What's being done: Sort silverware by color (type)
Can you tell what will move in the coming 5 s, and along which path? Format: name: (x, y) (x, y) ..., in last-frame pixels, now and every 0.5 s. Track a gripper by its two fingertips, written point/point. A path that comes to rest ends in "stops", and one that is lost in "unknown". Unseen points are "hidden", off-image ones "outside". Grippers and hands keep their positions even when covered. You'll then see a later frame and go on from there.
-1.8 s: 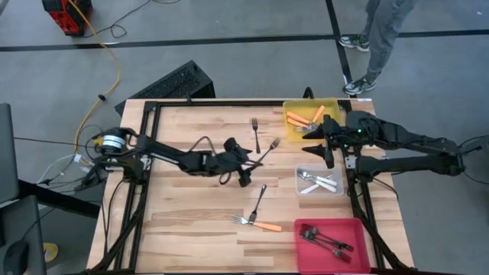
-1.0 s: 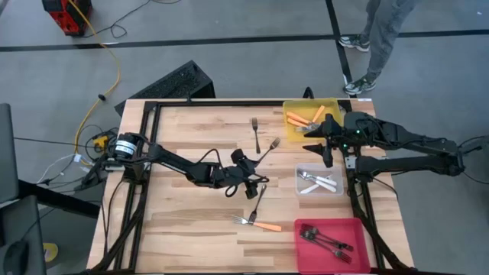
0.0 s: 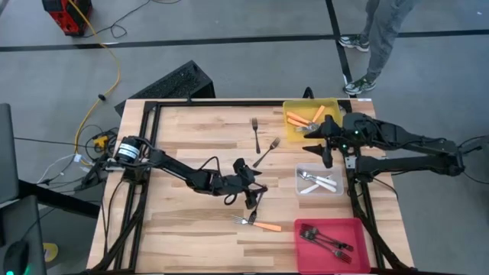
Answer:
black fork: (258, 204) (258, 204) (258, 204) (258, 204) (258, 204) (258, 204) (257, 203) (253, 199) (247, 191) stops
robot's left gripper: (262, 173)/(267, 186) (256, 178)/(262, 191) (258, 187)/(263, 201) (253, 184)/(259, 197) (240, 171)/(248, 183) (257, 182)/(263, 195) (261, 189)/(265, 202) (250, 178)/(256, 190) (240, 164)/(248, 176) (240, 174)/(246, 187) (246, 166)/(251, 179)

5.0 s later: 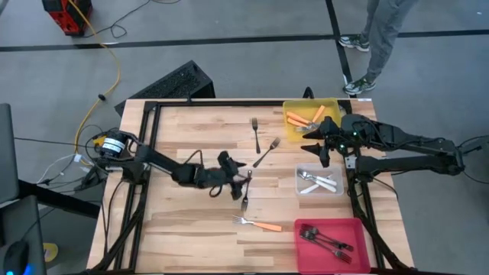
black fork: (256, 135) (256, 135) (256, 135) (256, 135) (255, 136) (253, 138) (251, 139) (253, 135) (268, 159) (289, 196) (315, 223)
robot's left gripper: (246, 166)/(251, 179) (245, 160)/(249, 175) (219, 152)/(223, 168) (216, 156)/(219, 173) (216, 158)/(219, 174) (216, 158)/(219, 174) (214, 157)/(218, 172) (212, 158)/(216, 174) (211, 163)/(215, 179) stops
robot's right gripper: (301, 148)/(302, 138) (281, 142)/(286, 134) (257, 138)/(265, 132) (250, 140)/(258, 135) (252, 142)/(257, 139) (254, 141)/(254, 141) (252, 140)/(252, 140) (253, 135)/(253, 135) (274, 160)/(274, 160) (296, 201)/(296, 201) (323, 228)/(323, 228)

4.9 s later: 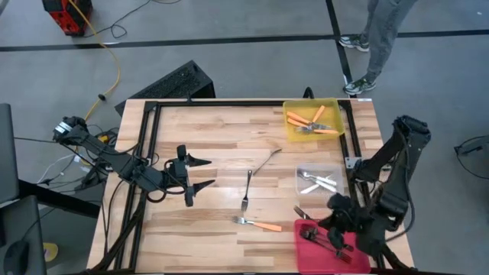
black fork: (312, 218) (325, 239) (327, 244) (325, 244) (325, 245) (325, 246) (325, 247) (326, 248) (327, 250) stops
robot's left gripper: (211, 163)/(215, 179) (211, 163)/(215, 179) (210, 159)/(214, 175) (210, 159)/(214, 175) (210, 159)/(214, 175) (210, 159)/(214, 175) (210, 159)/(214, 175) (210, 160)/(214, 176) (212, 163)/(216, 179) (217, 164)/(219, 179) (230, 159)/(233, 174)
robot's right gripper: (318, 222)/(318, 222) (336, 245)/(336, 245) (331, 250)/(331, 249) (330, 250)/(331, 249) (328, 248)/(329, 247) (328, 246)/(328, 244) (327, 245)/(329, 241) (324, 241)/(327, 235) (319, 241)/(322, 235) (305, 224)/(306, 216) (295, 196)/(296, 188)

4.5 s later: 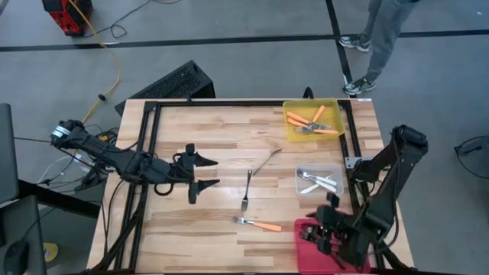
robot's left gripper: (217, 164)/(219, 179) (230, 159)/(233, 174) (238, 160)/(239, 174) (238, 160)/(239, 175) (237, 162)/(238, 176) (232, 162)/(232, 177) (225, 160)/(226, 175) (224, 164)/(225, 179) stops
robot's right gripper: (305, 224)/(306, 216) (295, 196)/(296, 188) (292, 175)/(292, 167) (276, 159)/(277, 152) (260, 160)/(260, 153) (255, 164)/(255, 157) (257, 159)/(258, 151) (261, 175)/(261, 163) (265, 168)/(266, 156) (264, 164)/(262, 154) (264, 168)/(261, 159)

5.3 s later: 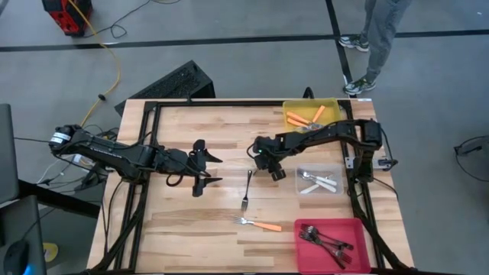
black fork: (267, 161) (267, 161) (270, 162) (277, 164) (289, 201) (319, 231) (318, 235) stops
robot's left gripper: (222, 162)/(222, 178) (222, 161)/(222, 177) (221, 162)/(222, 177) (221, 162)/(222, 177) (221, 162)/(222, 177) (221, 162)/(222, 177) (222, 161)/(223, 176) (222, 161)/(223, 176) (223, 161)/(223, 176) (226, 167)/(225, 183) (247, 192)/(242, 207)
robot's right gripper: (266, 167)/(263, 159) (266, 163)/(266, 163) (265, 161)/(265, 161) (271, 165)/(271, 165) (287, 202)/(286, 201) (319, 235)/(319, 235) (328, 241)/(328, 241) (327, 248)/(327, 247) (325, 247)/(326, 245) (326, 249)/(328, 244) (324, 253)/(327, 244)

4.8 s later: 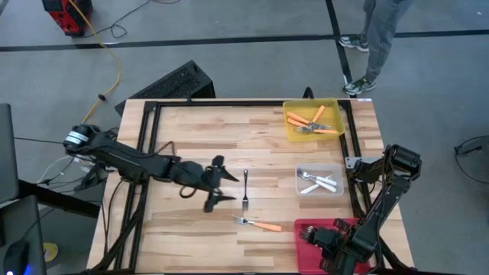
orange-handled fork: (258, 224) (258, 224) (258, 224) (258, 224) (258, 222) (259, 219) (250, 206) (236, 188) (224, 178) (219, 172) (215, 168)
robot's left gripper: (237, 181)/(234, 197) (261, 205)/(255, 220) (259, 217)/(254, 231) (257, 220)/(253, 232) (254, 221)/(253, 222) (254, 218)/(254, 218) (258, 206)/(258, 206) (241, 188)/(241, 188) (229, 180)/(229, 180) (223, 166)/(223, 167) (221, 165)/(221, 165)
robot's right gripper: (324, 253)/(327, 244) (321, 252)/(325, 242) (318, 251)/(322, 242) (316, 250)/(319, 242) (314, 250)/(318, 242) (312, 251)/(315, 242) (302, 230)/(303, 220) (290, 199)/(296, 186) (251, 169)/(254, 155) (231, 168)/(230, 153) (232, 168)/(231, 153)

